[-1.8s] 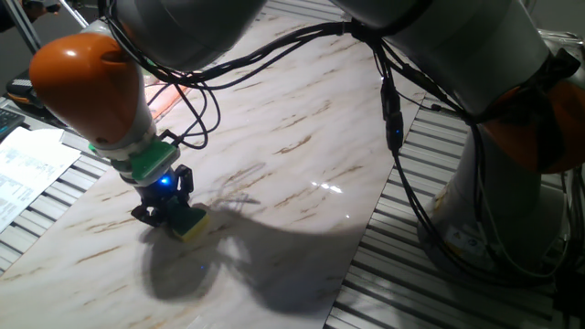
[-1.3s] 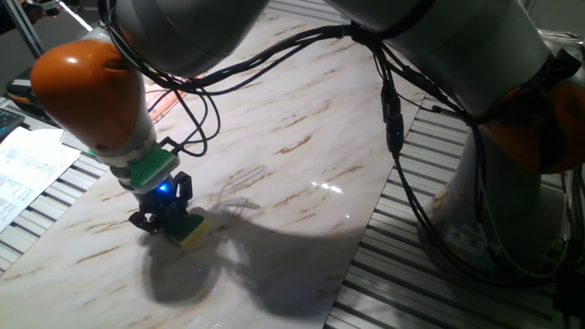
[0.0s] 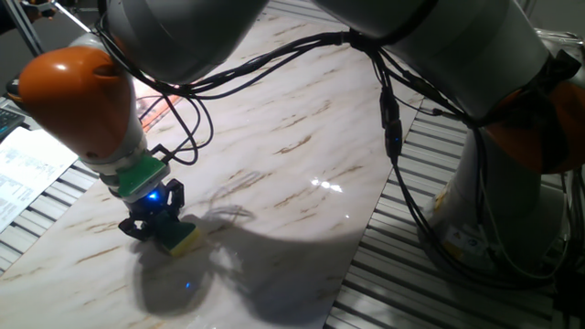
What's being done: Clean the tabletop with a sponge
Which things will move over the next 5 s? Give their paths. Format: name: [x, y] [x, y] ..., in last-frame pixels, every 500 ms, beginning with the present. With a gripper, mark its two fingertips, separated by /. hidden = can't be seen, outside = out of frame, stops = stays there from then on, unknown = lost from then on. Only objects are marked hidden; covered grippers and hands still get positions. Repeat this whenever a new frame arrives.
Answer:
green and yellow sponge: [169, 231] [167, 226] [165, 224] [162, 219] [160, 216] [159, 212] [160, 207] [164, 200] [166, 194] [169, 188] [174, 182]
gripper: [159, 235]/[173, 222] [158, 229]/[173, 216] [155, 228]/[170, 215] [152, 224]/[167, 211] [150, 221]/[164, 208] [149, 217]/[163, 204] [149, 213]/[163, 200] [152, 205]/[165, 192] [153, 199]/[166, 186] [157, 195]/[169, 182] [161, 187]/[173, 175]

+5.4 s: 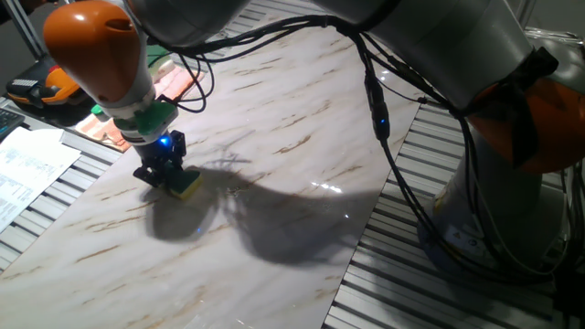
green and yellow sponge: [177, 179] [180, 175] [178, 178] [176, 182] [177, 185] [179, 189] [184, 194] [188, 198] [193, 200] [198, 202] [201, 202]
gripper: [166, 185]/[177, 173] [169, 179]/[180, 167] [167, 184]/[178, 172] [166, 188]/[177, 176] [167, 190]/[179, 178] [169, 195]/[181, 182] [172, 199]/[184, 186] [178, 204]/[189, 191] [182, 207]/[194, 194] [188, 207]/[199, 194] [192, 209]/[204, 196]

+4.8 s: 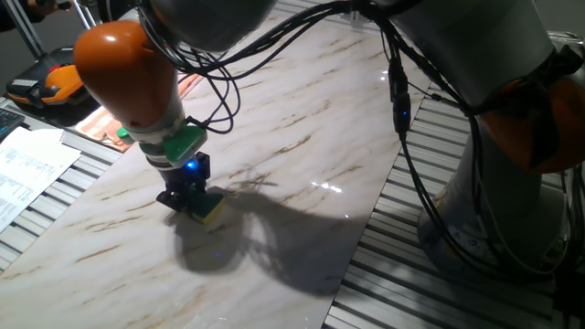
green and yellow sponge: [200, 202] [199, 204] [195, 208] [193, 204] [192, 194] [194, 186] [199, 179] [204, 168] [208, 161] [206, 159] [205, 156]
gripper: [190, 208]/[201, 195] [192, 210]/[204, 198] [185, 216]/[197, 204] [180, 207]/[192, 195] [180, 201]/[191, 189] [183, 192]/[194, 180] [189, 184]/[199, 172] [195, 174]/[204, 162] [200, 167]/[208, 156] [199, 165]/[208, 154] [197, 162]/[206, 151]

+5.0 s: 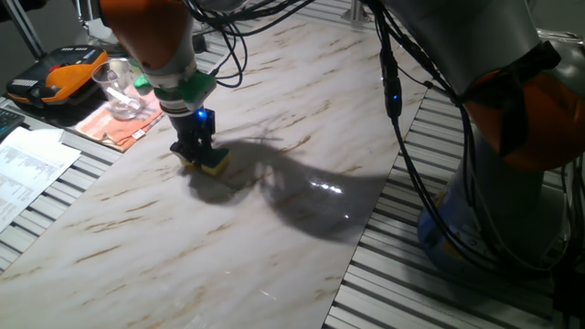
gripper: [197, 162]/[206, 151] [193, 160]/[201, 149] [192, 161]/[201, 150] [192, 161]/[201, 149] [194, 160]/[201, 151] [190, 163]/[205, 145] [188, 162]/[205, 143] [184, 157]/[202, 138] [180, 156]/[199, 137] [180, 153]/[194, 138] [185, 149]/[193, 140]

